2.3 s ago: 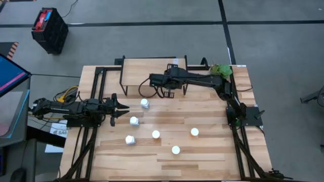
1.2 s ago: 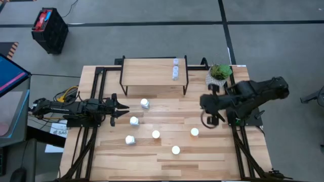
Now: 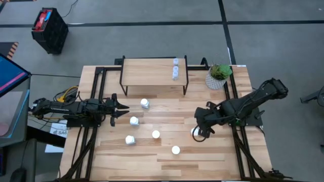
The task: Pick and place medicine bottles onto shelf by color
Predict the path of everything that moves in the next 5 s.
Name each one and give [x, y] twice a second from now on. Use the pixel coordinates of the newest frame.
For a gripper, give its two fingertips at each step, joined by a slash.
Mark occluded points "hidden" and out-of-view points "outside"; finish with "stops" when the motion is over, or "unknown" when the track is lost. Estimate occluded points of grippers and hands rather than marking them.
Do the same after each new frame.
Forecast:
orange pill bottle with white cap: [194, 133] [194, 133] [193, 132] hidden hidden [174, 109] stops
orange pill bottle with white cap: [176, 150] [176, 150] [176, 150] [176, 150] [176, 150] [176, 150] [176, 150] [176, 150] [171, 141] [167, 135] [163, 128]
robot's right gripper: [199, 125]/[201, 119] [203, 138]/[207, 132] [196, 137]/[200, 133] [188, 124]/[191, 121] [176, 113]/[179, 110] [182, 128]/[185, 125] [185, 158]/[187, 154] [175, 165]/[177, 162] [170, 149]/[172, 146] [164, 130]/[167, 127] [165, 126]/[167, 123]

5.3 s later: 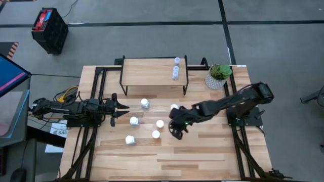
robot's left gripper: [130, 108]/[130, 111] [130, 109]/[130, 112] [130, 107]/[130, 112] [130, 107]/[130, 112] [130, 107]/[130, 112] [130, 107]/[130, 112] [130, 107]/[130, 112] [130, 107]/[130, 112] [130, 107]/[130, 112] [131, 106]/[131, 111] [144, 102]/[143, 110]
robot's right gripper: [169, 128]/[170, 125] [182, 126]/[182, 122] [197, 112]/[198, 108] [193, 115]/[193, 111] [194, 108]/[194, 104] [198, 111]/[198, 107] stops

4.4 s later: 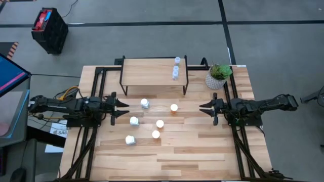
square white medicine bottle: [145, 104] [145, 104] [145, 104] [145, 104] [145, 104] [145, 105] [145, 106] [142, 87] [139, 63] [137, 62] [136, 61]
robot's left gripper: [130, 106]/[130, 111] [141, 104]/[141, 110] [147, 99]/[145, 107] [145, 96]/[144, 104] [148, 98]/[146, 105] [147, 100]/[145, 107] [147, 105]/[146, 109] [145, 96]/[144, 101] [139, 60]/[139, 65] [138, 60]/[138, 65] [137, 58]/[137, 64]

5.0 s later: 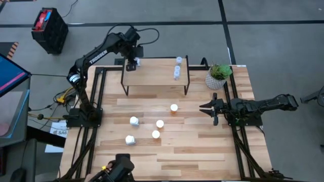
robot's left gripper: [137, 58]/[137, 64] [139, 57]/[139, 63] [138, 57]/[139, 63] [139, 56]/[139, 64] [145, 61]/[144, 69] [141, 88]/[139, 95] [128, 103]/[126, 108] [128, 109]/[127, 115] [131, 113]/[130, 120] [132, 113]/[131, 122] [135, 115]/[134, 124]

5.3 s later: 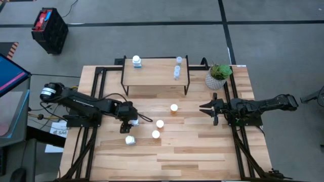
square white medicine bottle: [134, 121] [134, 121] [134, 118] [135, 103] [136, 88] [137, 74] [137, 70] stops
robot's left gripper: [135, 116]/[134, 125] [138, 118]/[136, 127] [138, 118]/[137, 125] [140, 111]/[138, 115] [139, 77]/[138, 82] [139, 72]/[139, 77] [140, 68]/[139, 74] [138, 69]/[138, 74] [139, 68]/[139, 73] stops

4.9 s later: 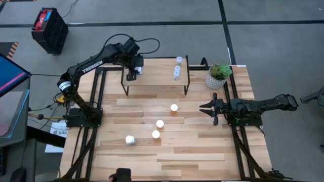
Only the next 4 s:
robot's left gripper: [139, 66]/[139, 73] [139, 64]/[138, 72] [142, 57]/[142, 66] [139, 80]/[138, 89] [137, 93]/[136, 101] [133, 107]/[131, 116] [124, 114]/[124, 123] [125, 125]/[124, 134] [129, 131]/[128, 141]

